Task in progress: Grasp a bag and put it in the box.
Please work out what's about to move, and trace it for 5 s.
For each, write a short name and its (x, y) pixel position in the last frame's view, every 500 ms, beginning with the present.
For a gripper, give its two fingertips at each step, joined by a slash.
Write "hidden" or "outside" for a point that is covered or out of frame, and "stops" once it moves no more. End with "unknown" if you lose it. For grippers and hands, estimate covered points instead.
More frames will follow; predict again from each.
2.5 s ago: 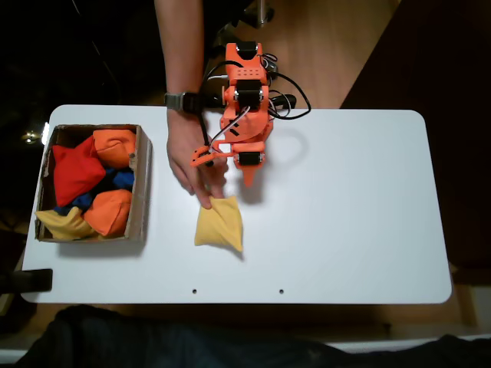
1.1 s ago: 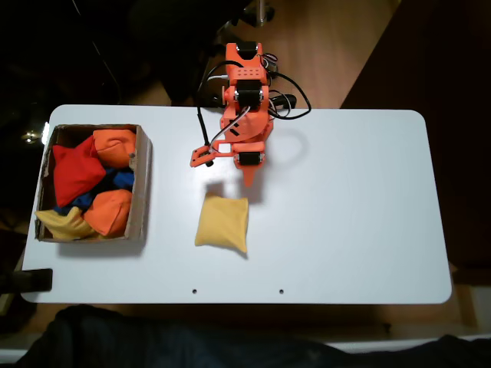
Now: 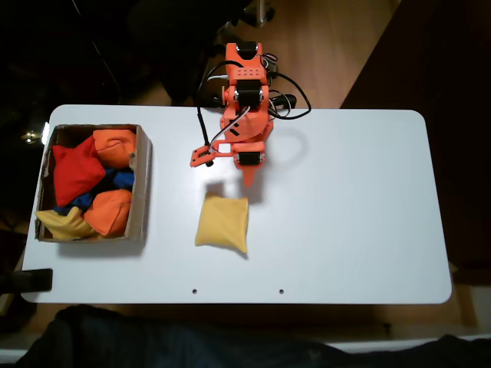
gripper: (248, 185)/(248, 185) (248, 185)/(248, 185) (248, 185)/(248, 185) (248, 185)/(248, 185) (250, 185)/(250, 185) (250, 186)/(250, 186) (251, 188)/(251, 188) (250, 186)/(250, 186) (252, 185)/(252, 185) (250, 189)/(250, 189) (235, 198)/(235, 198)

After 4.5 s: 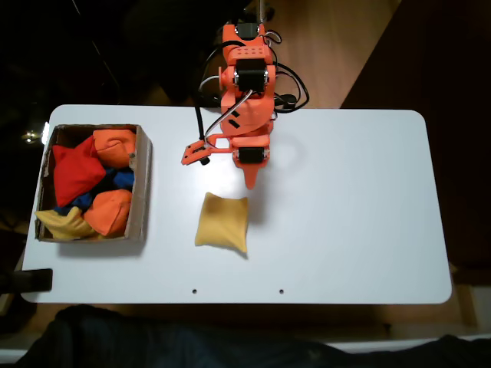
gripper: (250, 189)/(250, 189) (235, 198)/(235, 198) (230, 203)/(230, 203) (226, 208)/(226, 208) (224, 210)/(224, 210) (220, 209)/(220, 209) (223, 203)/(213, 228) (225, 197)/(212, 233) (229, 196)/(215, 239) stops

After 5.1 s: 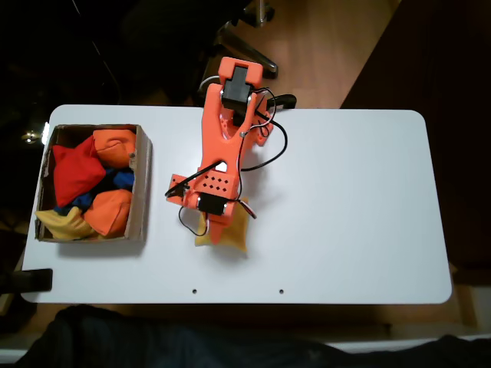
yellow bean bag: (223, 222) (222, 222) (222, 222) (224, 219) (225, 215) (227, 211) (230, 208) (229, 212) (222, 218) (208, 216) (170, 208)
gripper: (230, 196)/(217, 239) (223, 197)/(213, 235) (224, 197)/(214, 231) (225, 196)/(219, 222) (225, 197)/(222, 213) (227, 197)/(225, 209) (231, 196)/(228, 206) (229, 203)/(225, 214) (223, 207)/(219, 218) (207, 203)/(201, 213) (175, 196)/(166, 204)

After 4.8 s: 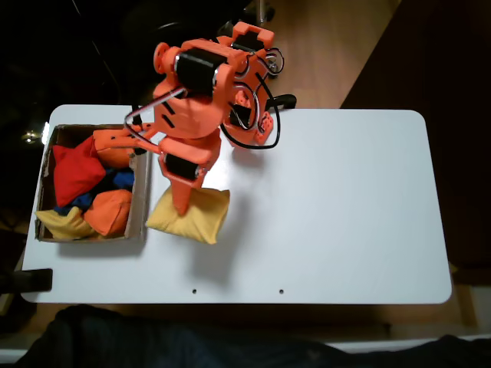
yellow bean bag: (190, 213) (140, 199) (99, 191) (77, 188) (63, 179) (61, 171) (66, 169) (70, 170) (73, 172) stops
gripper: (190, 199)/(182, 209) (148, 188)/(136, 194) (110, 180)/(94, 184) (86, 178)/(69, 181) (71, 171)/(54, 174) (66, 163)/(50, 165) (73, 158)/(59, 161) (85, 155)/(65, 161) (102, 151)/(62, 167) (123, 156)/(69, 182) (140, 159)/(78, 191)

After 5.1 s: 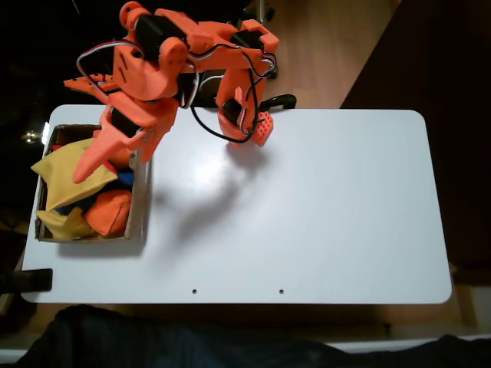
gripper: (145, 159)/(82, 191) (187, 173)/(140, 206) (231, 187)/(209, 217) (246, 197)/(243, 203) (250, 194)/(250, 194) (239, 194)/(239, 194) (234, 192)/(234, 192) (245, 188)/(245, 188) stops

